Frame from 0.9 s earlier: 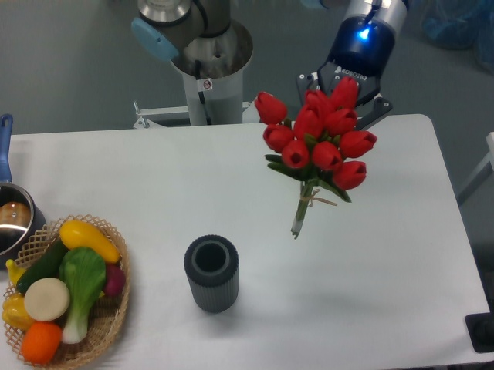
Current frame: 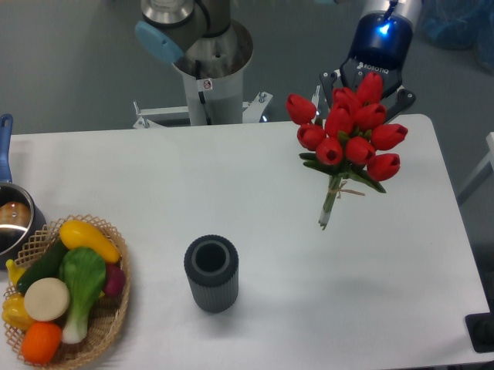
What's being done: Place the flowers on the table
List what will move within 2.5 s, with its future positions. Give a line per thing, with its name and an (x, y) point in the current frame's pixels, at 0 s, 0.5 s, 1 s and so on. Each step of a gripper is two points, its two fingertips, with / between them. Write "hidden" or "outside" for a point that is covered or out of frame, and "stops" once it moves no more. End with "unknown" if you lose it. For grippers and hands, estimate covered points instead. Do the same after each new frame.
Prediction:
red tulip bouquet: (347, 139) (354, 163) (356, 197) (360, 224) (364, 238) (359, 261)
gripper: (351, 150)/(337, 146) (367, 157)/(353, 155) (360, 189)/(349, 187) (378, 208)/(367, 206) (379, 227)/(369, 224) (378, 246)/(368, 243)

